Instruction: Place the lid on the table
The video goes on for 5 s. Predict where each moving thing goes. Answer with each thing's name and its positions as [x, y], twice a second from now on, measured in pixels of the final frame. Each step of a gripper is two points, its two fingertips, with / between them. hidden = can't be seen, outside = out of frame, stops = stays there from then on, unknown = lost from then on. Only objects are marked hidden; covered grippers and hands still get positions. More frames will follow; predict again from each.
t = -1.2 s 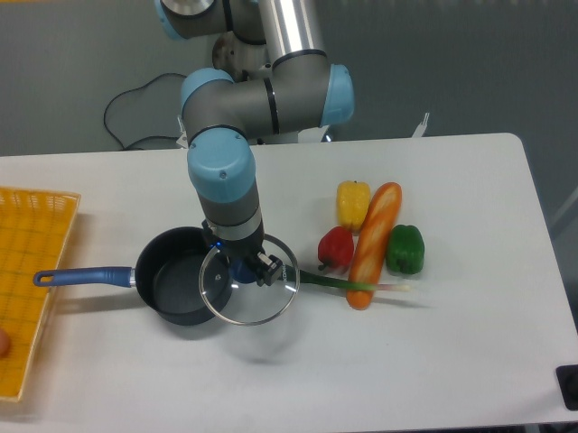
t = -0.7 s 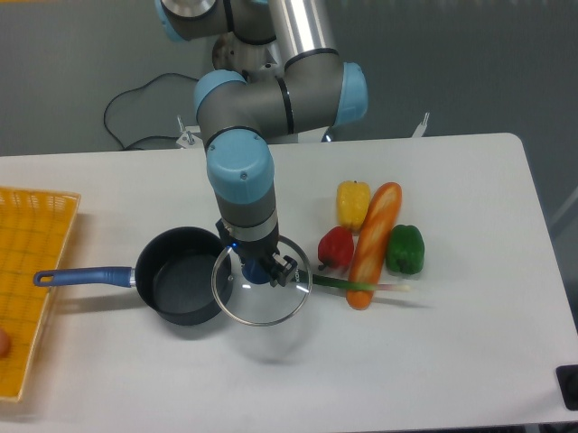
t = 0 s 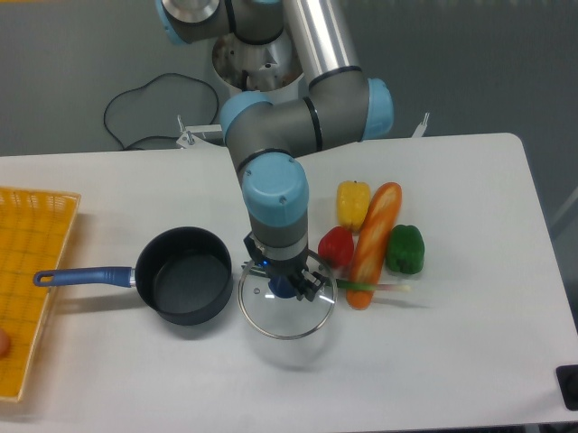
glass lid with blue knob: [287, 294] [303, 307] [303, 316] [297, 327] [288, 335] [284, 338] [281, 340] stops
gripper: [301, 293]/[279, 277] [317, 307]/[295, 291] [317, 317]/[295, 301] [310, 326]/[289, 310] [300, 336]/[280, 320] [292, 341]/[272, 325] [291, 343]/[271, 326] [291, 343]/[271, 326] [288, 343]/[268, 326] [288, 343]/[268, 326] [290, 345]/[264, 323]

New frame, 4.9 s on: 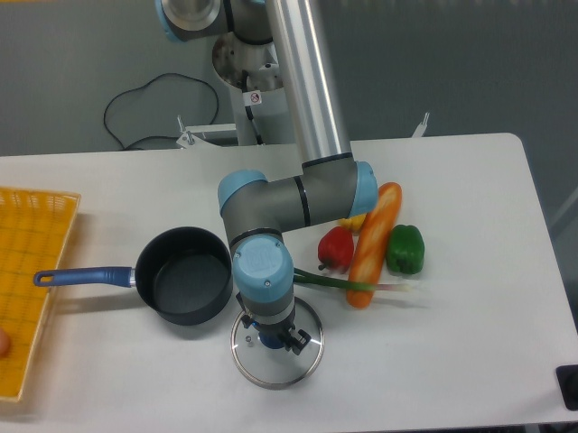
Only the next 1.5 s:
gripper: [289, 344]/[265, 324] [292, 347]/[262, 321] [295, 347]/[259, 316] [313, 333]/[273, 303]

